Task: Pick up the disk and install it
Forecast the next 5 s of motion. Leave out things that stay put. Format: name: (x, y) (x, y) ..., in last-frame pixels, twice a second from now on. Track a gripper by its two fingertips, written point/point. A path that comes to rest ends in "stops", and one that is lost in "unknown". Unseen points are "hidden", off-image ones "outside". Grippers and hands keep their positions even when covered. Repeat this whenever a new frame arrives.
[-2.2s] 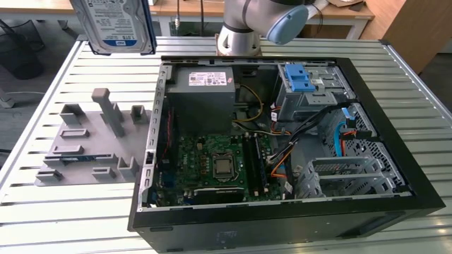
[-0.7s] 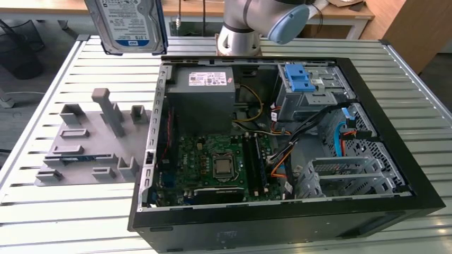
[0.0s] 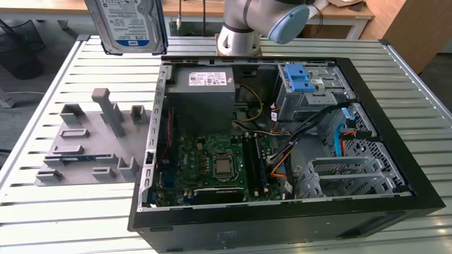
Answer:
hard disk in blue caddy: (127, 11) (127, 11) (126, 12) (126, 12) (128, 12) (131, 12) (134, 12) (134, 12) (136, 12) (139, 12) (141, 12)

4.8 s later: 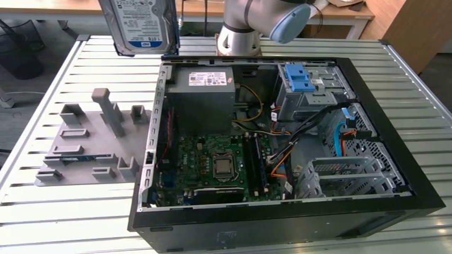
hard disk in blue caddy: (141, 12) (142, 12) (142, 13) (143, 13) (144, 16) (146, 18) (147, 20) (149, 22) (153, 25) (162, 28) (177, 29)
gripper: outside outside outside outside outside outside outside outside/(117, 1) outside/(118, 6) outside/(133, 7) outside/(150, 9)

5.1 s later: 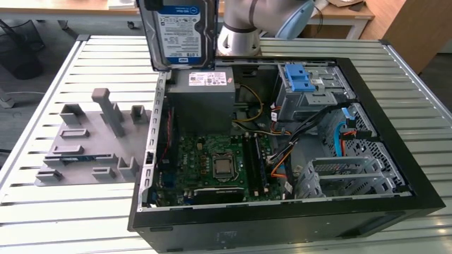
hard disk in blue caddy: (180, 30) (193, 30) (201, 32) (203, 35) (204, 40) (209, 44) (219, 47) (229, 49) (243, 50) (254, 51) (256, 53)
gripper: outside/(154, 9) (171, 1)/(170, 11) (178, 3)/(177, 13) (180, 7)/(179, 17) (182, 13)/(182, 23) (183, 19)/(182, 29) (190, 21)/(190, 32) (206, 23)/(206, 33) (221, 24)/(223, 34) (233, 24)/(234, 35) (235, 27)/(237, 38)

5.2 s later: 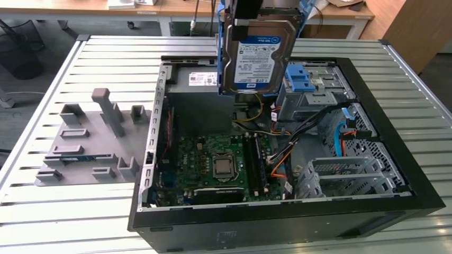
hard disk in blue caddy: (257, 54) (257, 54) (257, 54) (257, 54) (257, 54) (258, 57) (259, 62) (261, 71) (263, 79) (267, 86) (274, 90)
gripper: (235, 28)/(237, 39) (235, 28)/(237, 39) (235, 28)/(237, 39) (235, 29)/(237, 39) (235, 29)/(237, 40) (235, 31)/(237, 42) (236, 35)/(238, 47) (237, 42)/(239, 54) (238, 51)/(241, 64) (240, 61)/(242, 75) (244, 66)/(247, 81)

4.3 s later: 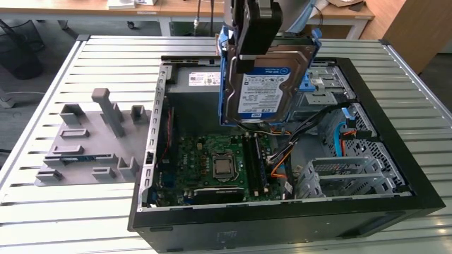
hard disk in blue caddy: (264, 85) (271, 88) (278, 92) (285, 96) (287, 103) (289, 110) (291, 116) (293, 119) (305, 119) (315, 121) (320, 125)
gripper: (239, 57)/(242, 71) (241, 65)/(244, 80) (251, 67)/(254, 82) (260, 69)/(264, 83) (261, 75)/(265, 91) (263, 83)/(267, 99) (264, 90)/(268, 106) (267, 92)/(271, 108) (280, 93)/(285, 109) (290, 96)/(296, 112) (295, 101)/(301, 118)

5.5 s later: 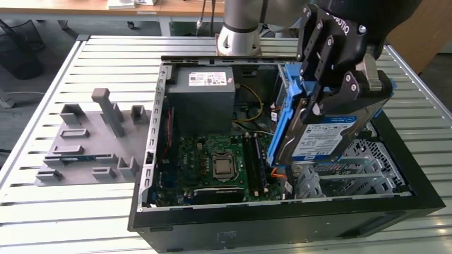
hard disk in blue caddy: (326, 128) (345, 129) (355, 129) (360, 129) (362, 129) (365, 129) (367, 129) (368, 131) (368, 131) stops
gripper: (302, 103)/(309, 120) (318, 104)/(325, 120) (338, 104)/(346, 121) (339, 104)/(348, 120) (339, 104)/(348, 121) (340, 104)/(349, 120) (346, 104)/(355, 120) (348, 106)/(357, 123) (349, 106)/(358, 123) (351, 106)/(360, 123) (352, 106)/(361, 123)

